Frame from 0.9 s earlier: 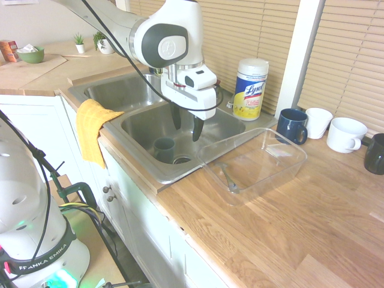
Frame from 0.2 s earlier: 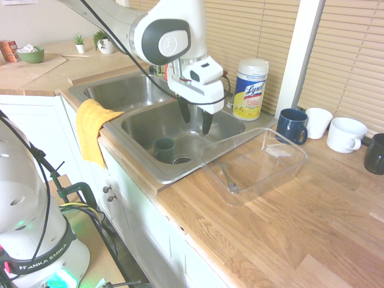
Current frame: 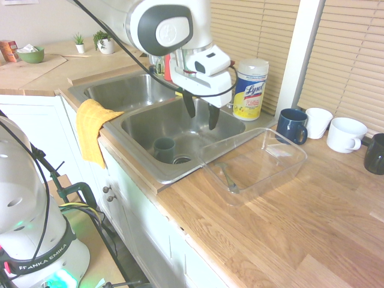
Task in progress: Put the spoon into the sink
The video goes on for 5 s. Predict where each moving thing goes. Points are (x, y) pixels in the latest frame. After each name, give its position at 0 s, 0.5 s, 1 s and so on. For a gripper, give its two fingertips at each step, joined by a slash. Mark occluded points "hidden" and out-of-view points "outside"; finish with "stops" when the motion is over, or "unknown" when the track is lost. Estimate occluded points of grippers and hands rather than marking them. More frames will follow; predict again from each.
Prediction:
metal spoon: (229, 179) (229, 179) (229, 179) (229, 179) (229, 179) (228, 179) (227, 178) (225, 178) (221, 174) (204, 151) (188, 129)
robot gripper: (193, 118)/(211, 130) (199, 127)/(221, 142) (206, 148)/(230, 164) (209, 159)/(235, 174) (208, 164)/(235, 178) (209, 168)/(234, 184) (213, 172)/(231, 182) (218, 175)/(227, 181) (219, 175)/(222, 176) (203, 149)/(206, 150) (187, 122)/(190, 124)

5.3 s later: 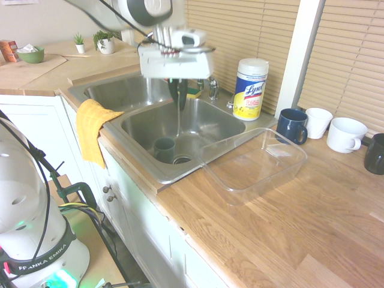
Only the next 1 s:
metal spoon: (179, 117) (178, 136) (176, 153)
robot gripper: (179, 109)/(182, 110) (178, 133)/(180, 134) (176, 154)/(179, 155)

